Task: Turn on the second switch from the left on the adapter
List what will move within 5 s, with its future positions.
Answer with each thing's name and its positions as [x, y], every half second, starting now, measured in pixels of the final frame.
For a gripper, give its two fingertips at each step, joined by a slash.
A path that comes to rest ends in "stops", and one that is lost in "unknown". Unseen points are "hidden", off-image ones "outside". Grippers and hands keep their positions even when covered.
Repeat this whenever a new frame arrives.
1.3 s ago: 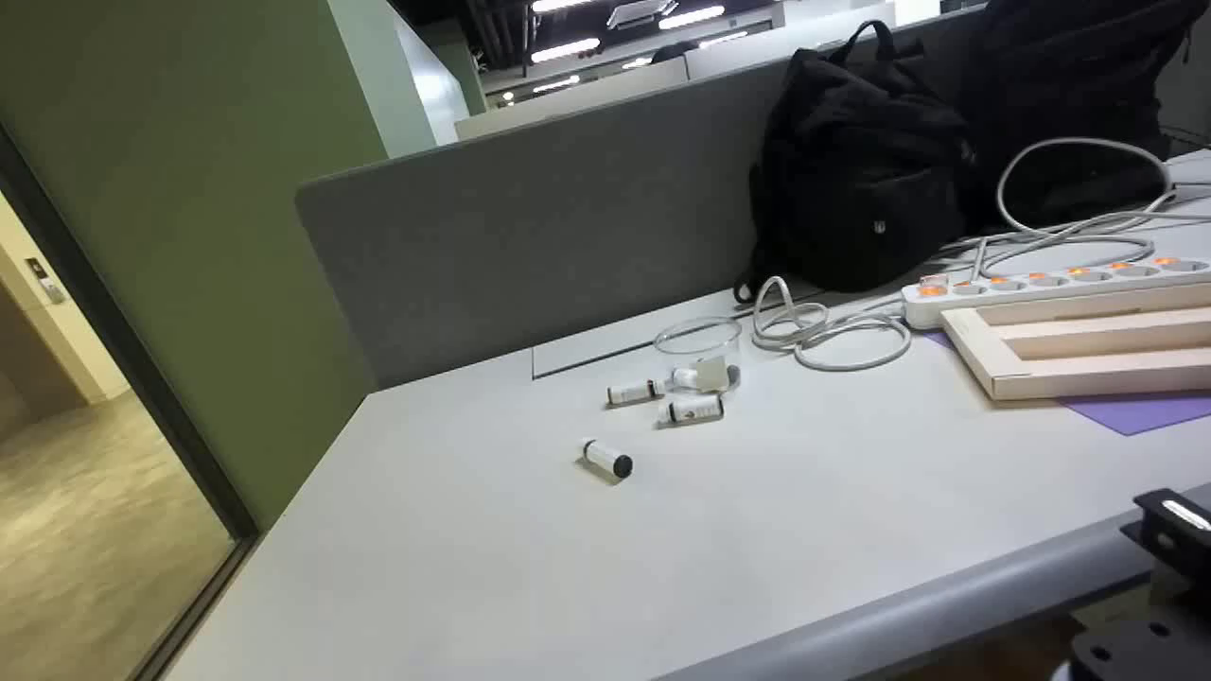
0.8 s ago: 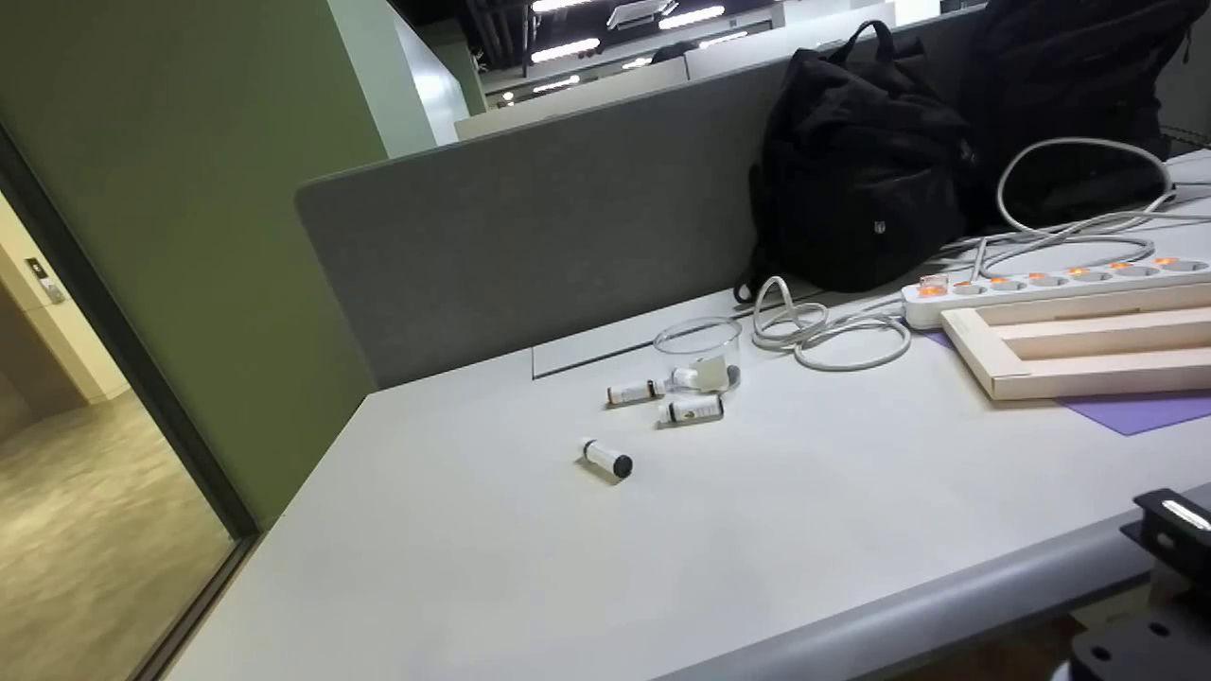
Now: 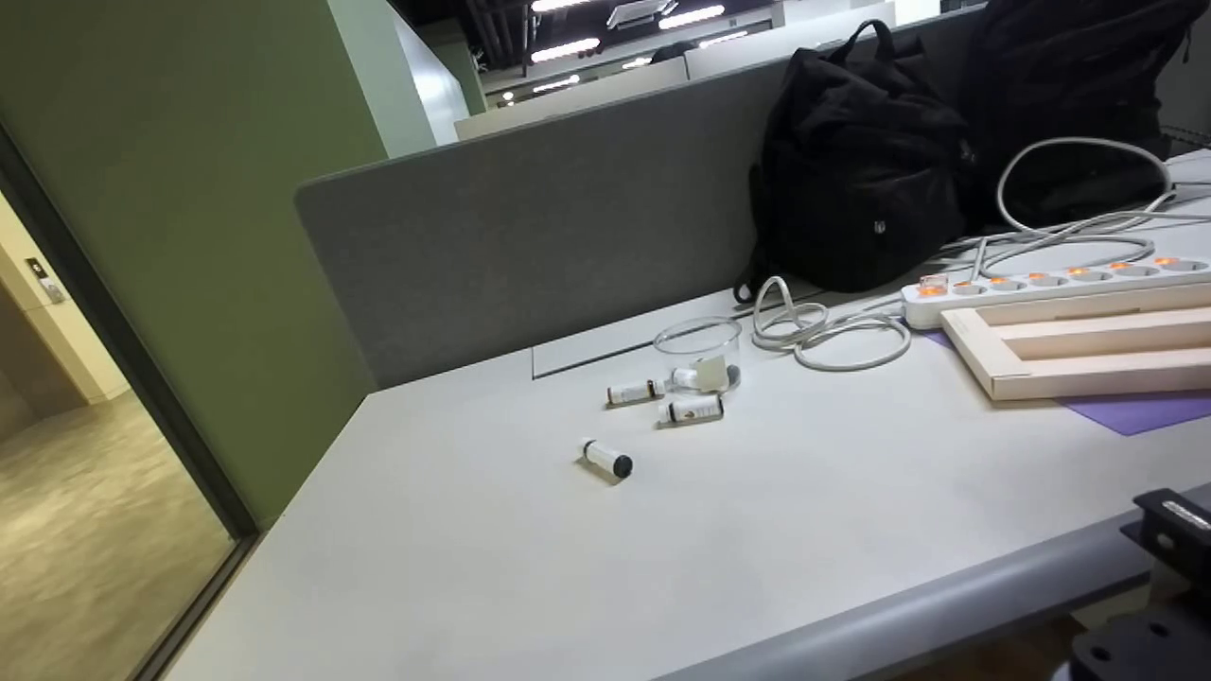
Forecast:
black robot gripper: outside outside outside outside [921, 197]/[929, 200] [946, 225]/[953, 228] [963, 249]/[968, 251] [955, 261]/[961, 263] [954, 270]/[959, 274] [960, 280]/[965, 282] [963, 280]/[969, 282]

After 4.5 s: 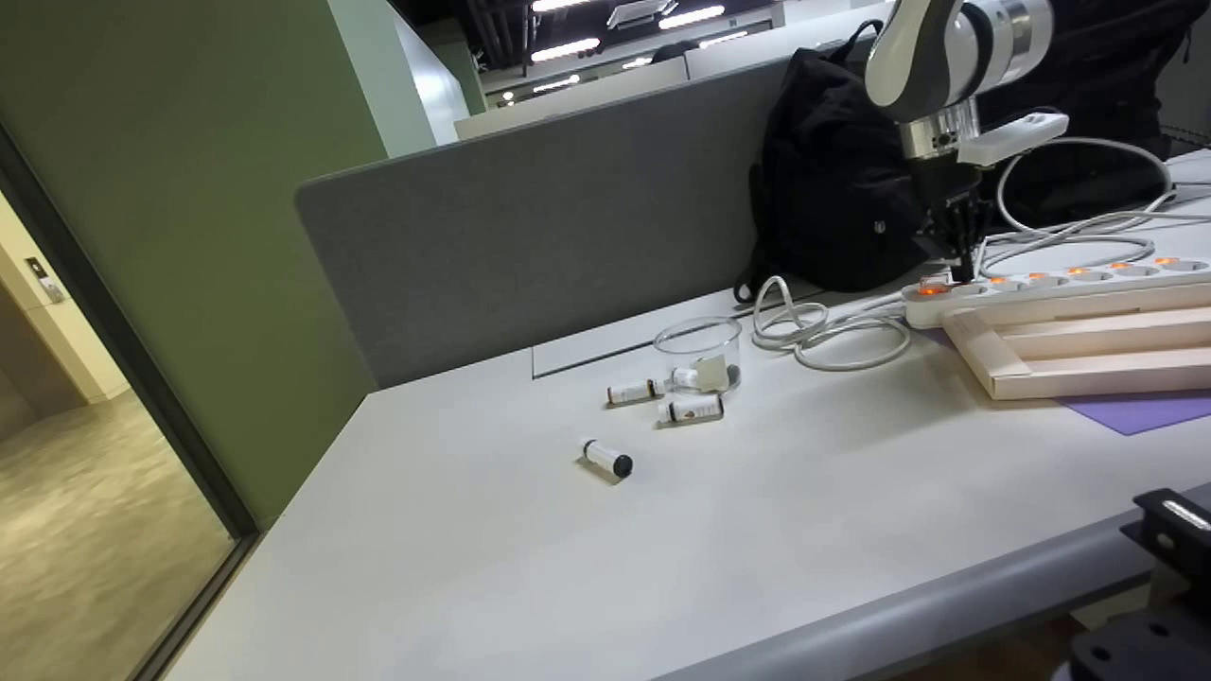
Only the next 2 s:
black robot gripper: [959, 280]/[965, 282] [963, 280]/[969, 282] [965, 280]/[971, 282] [978, 275]/[983, 277] [939, 201]/[946, 205]

